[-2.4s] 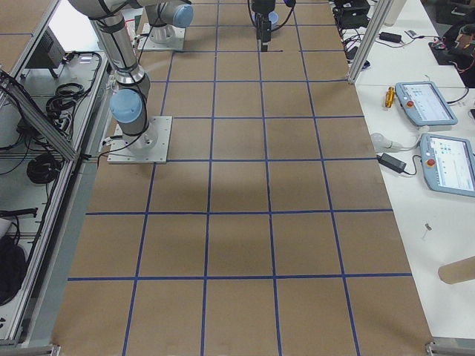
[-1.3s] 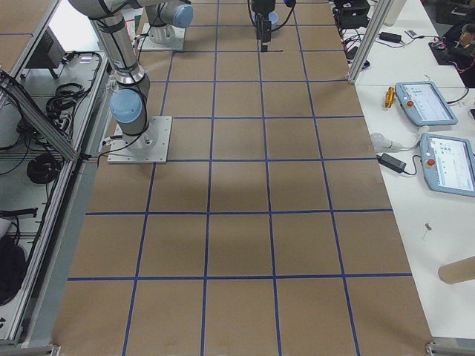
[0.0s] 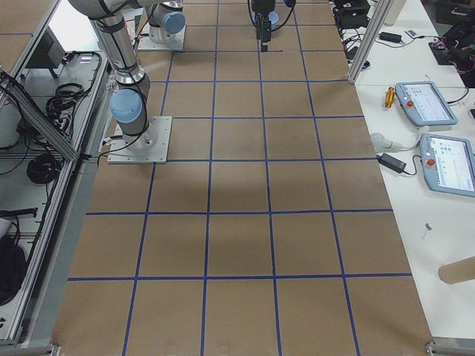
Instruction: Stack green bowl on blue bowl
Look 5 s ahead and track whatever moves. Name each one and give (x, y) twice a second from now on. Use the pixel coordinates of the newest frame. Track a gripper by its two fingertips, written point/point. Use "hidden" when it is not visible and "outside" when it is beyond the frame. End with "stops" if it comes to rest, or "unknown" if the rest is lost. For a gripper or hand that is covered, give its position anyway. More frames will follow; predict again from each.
green bowl: hidden hidden hidden (276, 4) (274, 10) (272, 15) stops
robot's left gripper: outside outside (258, 1)/(258, 1) (256, 9)/(255, 9) (253, 12)/(253, 13) (254, 13)/(247, 15) (261, 3)/(250, 7) outside outside outside outside

